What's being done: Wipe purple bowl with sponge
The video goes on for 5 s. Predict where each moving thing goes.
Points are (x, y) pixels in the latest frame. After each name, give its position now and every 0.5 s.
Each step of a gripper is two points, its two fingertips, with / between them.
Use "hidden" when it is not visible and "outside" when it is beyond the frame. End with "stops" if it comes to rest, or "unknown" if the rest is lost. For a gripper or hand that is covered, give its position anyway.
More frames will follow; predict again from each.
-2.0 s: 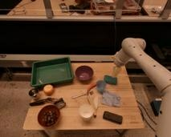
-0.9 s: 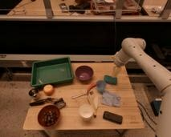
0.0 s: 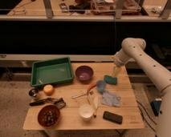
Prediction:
robot's right gripper: (112, 75)/(109, 60) (113, 75)/(109, 62) (118, 83)/(114, 70) (120, 89)/(117, 76) (119, 89)/(116, 76) (118, 88)/(115, 75) (117, 89)/(113, 76) (115, 89)/(112, 76) (114, 89)/(111, 76) (113, 89)/(110, 76) (111, 86)/(109, 80)

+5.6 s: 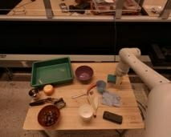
teal sponge: (114, 79) (112, 69) (96, 67) (90, 69) (84, 71) (84, 71) (87, 75) (88, 71) (84, 68) (79, 69) (82, 73)
robot's right gripper: (115, 80)/(114, 79) (113, 68)/(113, 68) (98, 66)/(98, 66) (89, 73)/(89, 72) (85, 71)/(85, 71) (85, 71)/(85, 71) (88, 74)/(88, 73) (90, 71)/(90, 71) (85, 67)/(85, 66) (80, 68)/(79, 67) (82, 72)/(81, 71)

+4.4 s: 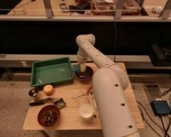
teal sponge: (79, 68) (81, 73) (85, 73) (87, 71) (84, 69) (79, 69) (79, 73) (85, 75) (88, 71) (86, 73) (83, 74)
robot's right gripper: (81, 67)/(81, 66) (81, 72)/(81, 71) (86, 73)/(86, 72) (89, 71)/(89, 71) (86, 67)/(86, 67) (79, 68)/(79, 67) (80, 71)/(80, 71) (87, 74)/(86, 73) (90, 71)/(90, 70) (82, 69)/(82, 69) (80, 72)/(79, 72)

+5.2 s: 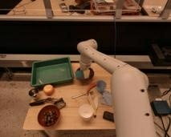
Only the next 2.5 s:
teal sponge: (82, 74) (87, 74) (85, 70) (80, 70) (80, 73) (85, 74)
robot's right gripper: (83, 74)/(82, 73) (90, 75)/(89, 74) (86, 68)/(86, 67) (80, 69)/(80, 69) (81, 72)/(81, 72) (86, 74)/(86, 73)

